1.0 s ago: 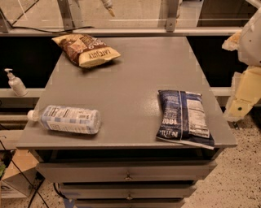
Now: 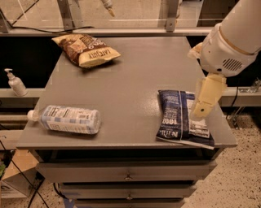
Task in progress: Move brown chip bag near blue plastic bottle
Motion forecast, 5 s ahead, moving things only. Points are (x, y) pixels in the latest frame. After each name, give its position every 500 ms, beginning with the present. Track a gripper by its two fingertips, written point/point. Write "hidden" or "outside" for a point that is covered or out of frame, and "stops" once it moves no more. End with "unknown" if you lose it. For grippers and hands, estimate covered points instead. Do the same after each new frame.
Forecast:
robot gripper: (195, 118)/(189, 54) (179, 112)/(175, 49) (153, 96)/(149, 35) (142, 92)/(136, 31) (135, 92)/(133, 32) (122, 85)/(127, 29) (107, 77)/(113, 27) (104, 77)/(112, 28) (97, 76)/(107, 28) (91, 76)/(104, 32) (85, 75)/(101, 35)

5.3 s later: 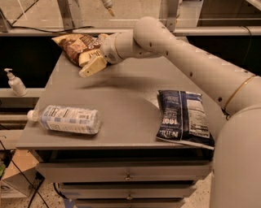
brown chip bag: (86, 50) (86, 50) (86, 50) (86, 48) (81, 48) (76, 50) (75, 52) (78, 58) (84, 67) (91, 78) (93, 87)
robot gripper: (82, 75)/(99, 37) (80, 72)/(95, 38) (77, 69)/(90, 40) (77, 64)/(85, 44) (79, 59)/(83, 47) (81, 55)/(83, 49) (82, 52)/(82, 47) (90, 50)/(90, 46) (101, 57)/(100, 53) (110, 69)/(110, 65) (115, 84)/(115, 80)

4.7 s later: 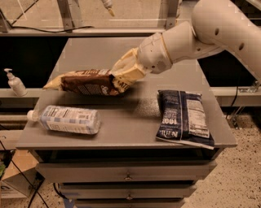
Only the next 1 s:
brown chip bag: (93, 82) (93, 88) (92, 91)
robot gripper: (113, 74)/(112, 70) (114, 89)/(114, 80) (113, 104)/(111, 79)

